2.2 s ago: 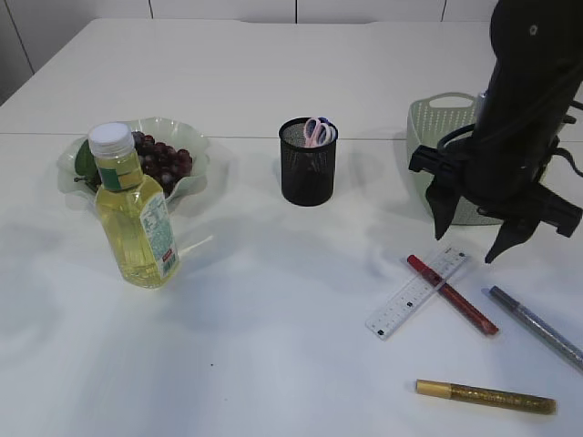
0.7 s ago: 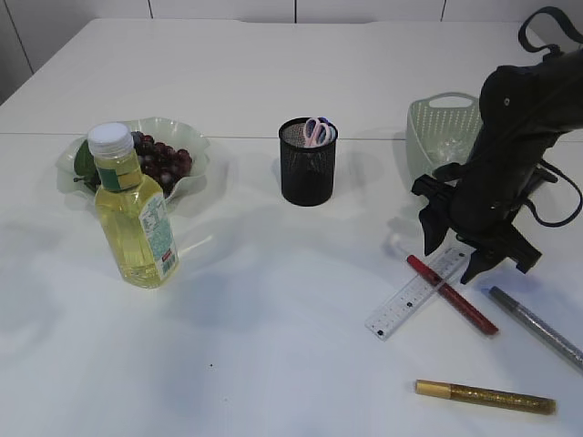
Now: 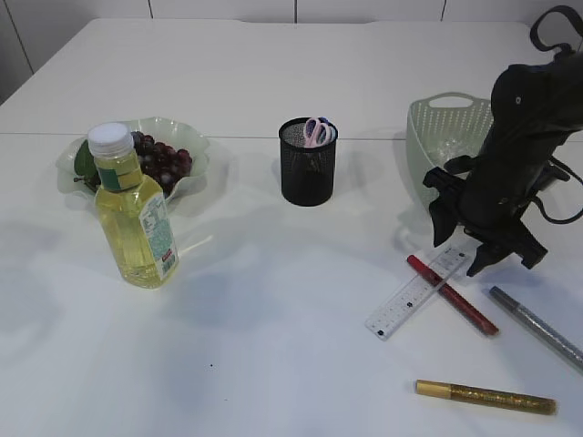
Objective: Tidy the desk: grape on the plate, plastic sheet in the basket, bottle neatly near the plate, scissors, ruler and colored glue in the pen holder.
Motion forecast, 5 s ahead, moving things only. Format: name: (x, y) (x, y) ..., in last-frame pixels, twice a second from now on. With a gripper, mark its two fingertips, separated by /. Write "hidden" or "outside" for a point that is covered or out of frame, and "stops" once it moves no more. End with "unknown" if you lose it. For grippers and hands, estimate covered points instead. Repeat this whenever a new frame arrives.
clear plastic ruler: (419, 292) (419, 292) (419, 292) (419, 292) (417, 291) (415, 288) (405, 264) (405, 188) (378, 109) (338, 82) (325, 69)
robot's right gripper: (438, 244)/(470, 272) (438, 245)/(470, 272) (436, 247)/(469, 274) (432, 251)/(465, 278) (432, 255)/(465, 281) (437, 263)/(459, 280) (430, 244)/(450, 260) (415, 153)/(438, 166) (372, 56)/(392, 66) (329, 25)/(347, 30) (318, 8)/(332, 6)

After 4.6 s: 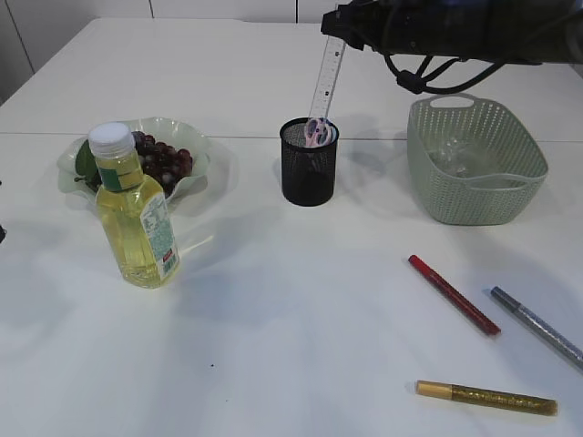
clear plastic ruler: (328, 80) (324, 68) (322, 69) (314, 71) (313, 80) (311, 92) (306, 118) (302, 140) stops
robot's right gripper: (327, 24)/(344, 28) (318, 10)/(333, 7) (313, 10)/(326, 4) (305, 31)/(316, 23) (302, 47)/(313, 39) (304, 50)/(314, 43) (305, 63)/(316, 57) (304, 64)/(318, 56) (316, 43)/(332, 40) (362, 71)/(384, 73) (442, 79)/(474, 80)

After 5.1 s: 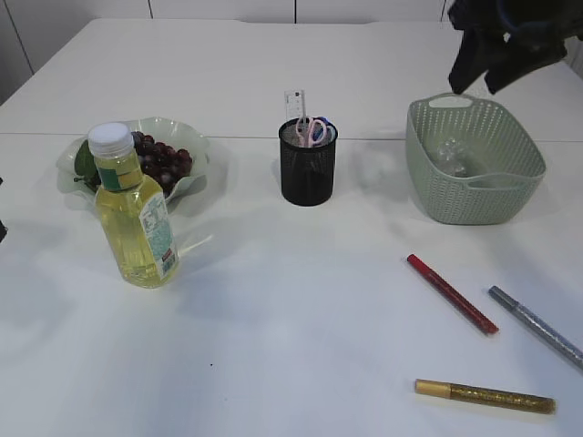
silver glitter glue pen: (541, 330) (541, 330) (541, 330) (541, 330) (541, 330) (541, 331) (539, 332) (537, 337) (534, 305) (468, 209) (364, 83)
robot's left gripper: outside outside outside outside outside outside outside outside outside outside outside/(4, 233)
robot's right gripper: (452, 81)/(484, 82) (519, 248)/(550, 237) (529, 332)/(556, 316) (526, 321)/(552, 307) (524, 330)/(548, 316) (519, 325)/(542, 313) (518, 331)/(539, 319) (523, 330)/(533, 324) (526, 324)/(531, 321) (455, 184)/(459, 183) (359, 71)/(362, 71)

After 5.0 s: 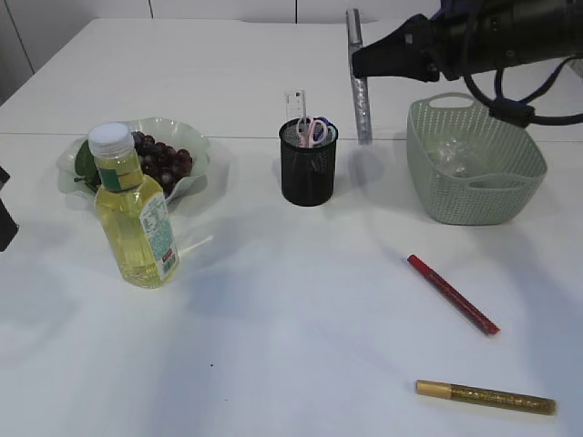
silver glitter glue pen: (359, 77) (337, 49) (328, 78) (319, 110) (311, 141) (311, 158) (317, 157) stops
robot's left gripper: outside/(3, 234) outside outside outside/(2, 247) outside/(2, 247) outside outside outside/(1, 255) outside/(5, 250) stops
robot's right gripper: (356, 65)/(358, 65) (336, 46)/(339, 45) (328, 60)/(330, 59) (324, 74)/(326, 73) (312, 82)/(317, 81) (304, 86)/(315, 82) (339, 73)/(356, 72) (396, 63)/(419, 63) (422, 141)/(447, 132) (449, 270)/(472, 259) (435, 300)/(462, 288)

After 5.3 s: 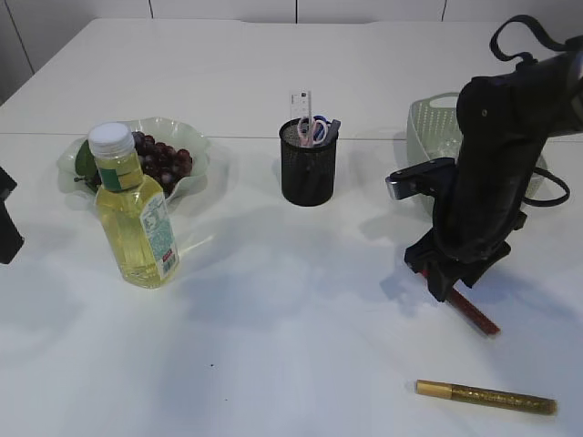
red glitter glue pen: (453, 295) (452, 296) (450, 298) (425, 263) (382, 203) (343, 132) (335, 63) (326, 64) (313, 85) (306, 96) (310, 131)
robot's right gripper: (435, 296)/(461, 283) (434, 301)/(460, 288) (439, 303)/(455, 295) (444, 300)/(451, 297) (390, 272)/(397, 270) (338, 140)/(341, 142) (335, 48)/(339, 46) (324, 62)/(327, 60) (300, 99)/(304, 96) (300, 91)/(304, 87) (302, 93)/(309, 89)

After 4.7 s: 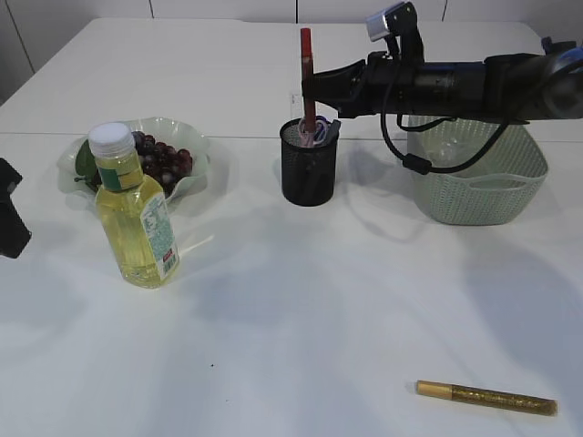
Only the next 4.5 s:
red glitter glue pen: (308, 91) (311, 153) stops
robot's right gripper: (303, 88)/(308, 85) (300, 97)/(311, 89) (317, 109)/(333, 107) (358, 108)/(377, 111) (432, 207)/(455, 201) (482, 346)/(497, 323) (480, 378)/(483, 346) (482, 397)/(482, 365) (478, 410)/(478, 378) (469, 405)/(470, 373)

